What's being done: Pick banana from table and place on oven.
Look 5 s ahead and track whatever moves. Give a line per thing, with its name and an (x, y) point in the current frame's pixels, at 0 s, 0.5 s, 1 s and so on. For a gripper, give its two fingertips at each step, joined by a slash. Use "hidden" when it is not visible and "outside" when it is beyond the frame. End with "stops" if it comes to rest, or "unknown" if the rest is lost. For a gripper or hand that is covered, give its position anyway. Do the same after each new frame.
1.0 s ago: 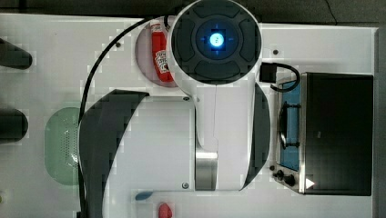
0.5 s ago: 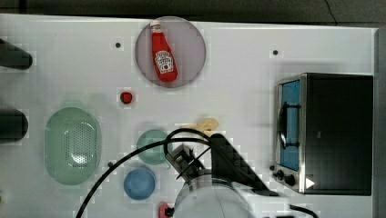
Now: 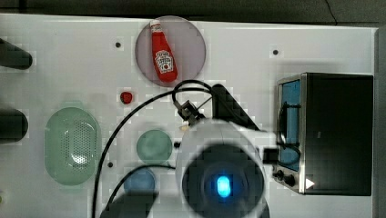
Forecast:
peeled yellow toy banana: (201, 130) (201, 130) (201, 130) hidden hidden hidden hidden (215, 118) (258, 104) hidden (355, 146)
gripper: (220, 147)/(195, 116) (220, 139)/(202, 114) (213, 137)/(197, 116) (207, 149)/(192, 130) (203, 137)/(195, 128) (204, 130)/(199, 124) (206, 123)/(200, 116) (225, 124)/(216, 111) (275, 112)/(266, 99) (344, 136)/(335, 127) (380, 159)/(363, 140)

